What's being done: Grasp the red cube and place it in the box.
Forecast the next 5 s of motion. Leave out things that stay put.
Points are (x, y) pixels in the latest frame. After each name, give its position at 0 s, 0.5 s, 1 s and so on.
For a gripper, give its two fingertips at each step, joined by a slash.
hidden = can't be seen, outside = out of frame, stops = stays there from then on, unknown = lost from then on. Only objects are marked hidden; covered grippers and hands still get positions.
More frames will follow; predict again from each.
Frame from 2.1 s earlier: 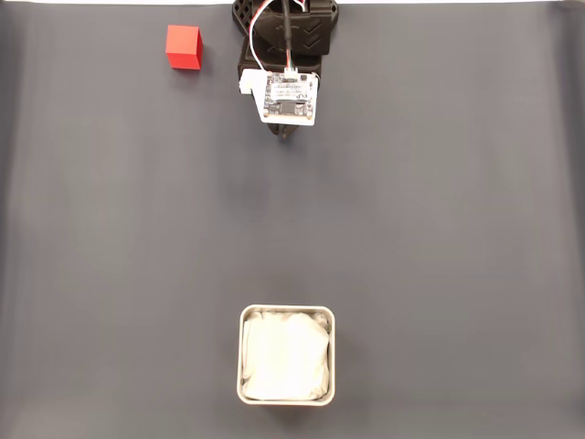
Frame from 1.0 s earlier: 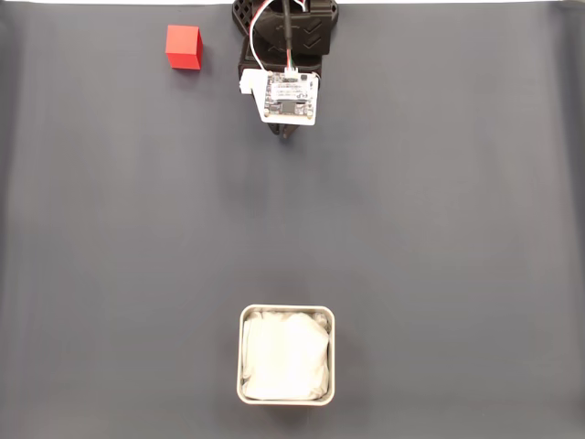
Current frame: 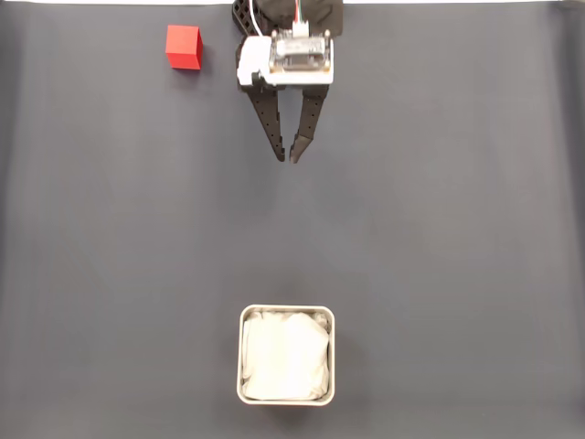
black robot gripper: (282, 160)/(293, 162) (282, 160)/(295, 162) (261, 155)/(274, 157) (222, 141)/(233, 146) (178, 120)/(186, 128) (141, 94)/(147, 104) (117, 65)/(122, 75) (111, 35)/(114, 46) outside outside outside

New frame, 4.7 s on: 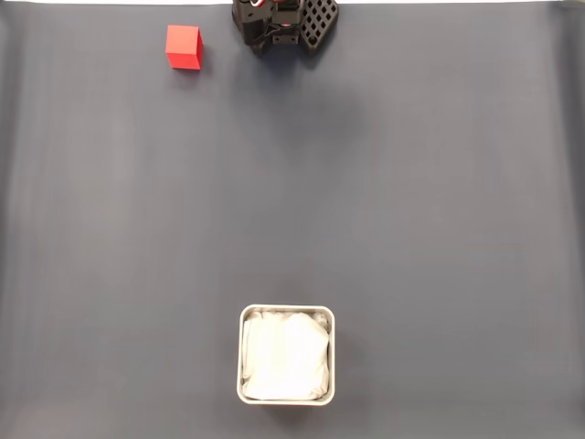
black robot gripper: outside outside outside outside (163, 0)/(179, 22) (167, 0)/(173, 38) (169, 1)/(169, 44) (169, 3)/(166, 47) (171, 5)/(163, 52) (175, 14)/(167, 58) (179, 21)/(170, 63)

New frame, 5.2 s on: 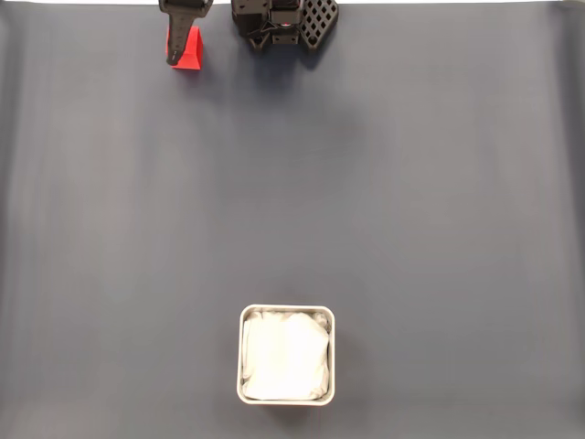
red cube: (184, 47) (184, 47) (184, 47) (182, 42) (181, 37) (179, 36) (160, 34) (132, 31) (140, 78) (147, 124) (166, 172)
black robot gripper: (180, 23)/(172, 63) (185, 27)/(179, 68) (186, 28)/(180, 68) (183, 28)/(179, 61) (181, 27)/(178, 54) (179, 25)/(175, 52) (158, 23)/(157, 51) (127, 19)/(130, 49) (130, 63)/(146, 94) (133, 108)/(163, 139) (148, 155)/(190, 184)

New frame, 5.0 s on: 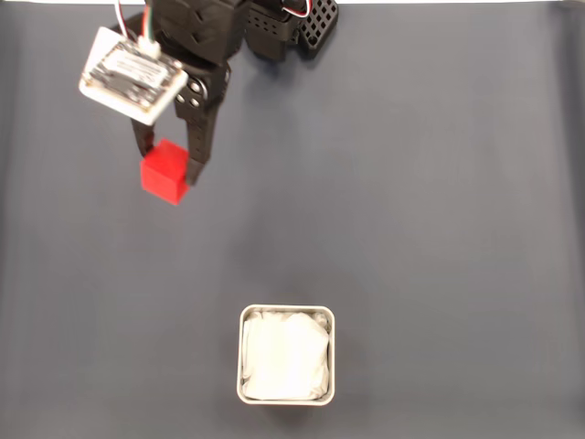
red cube: (166, 172) (204, 215) (243, 257) (281, 300) (291, 330) (291, 345) (288, 349) (284, 353) stops
black robot gripper: (148, 155)/(190, 184) (184, 203)/(229, 224) (220, 250)/(268, 265) (256, 297)/(307, 305) (267, 327)/(319, 335) (267, 343)/(319, 351) (267, 344)/(335, 347) (267, 344)/(361, 339) (258, 346)/(386, 328) (258, 346)/(387, 327) (258, 343)/(375, 330)

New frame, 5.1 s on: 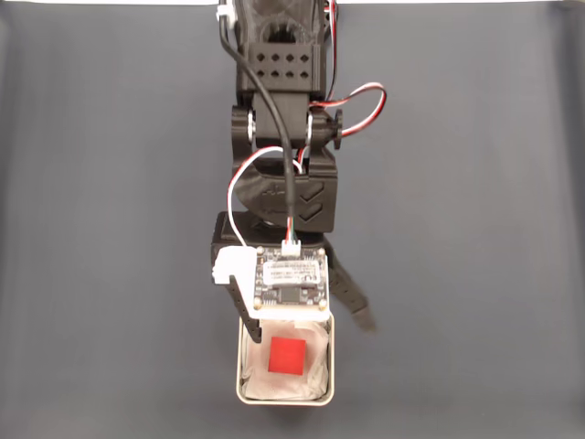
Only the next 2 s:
black robot gripper: (258, 342)/(373, 331) (275, 292)/(290, 294) (280, 236)/(291, 238) (284, 179)/(292, 182) (288, 134)/(293, 137)

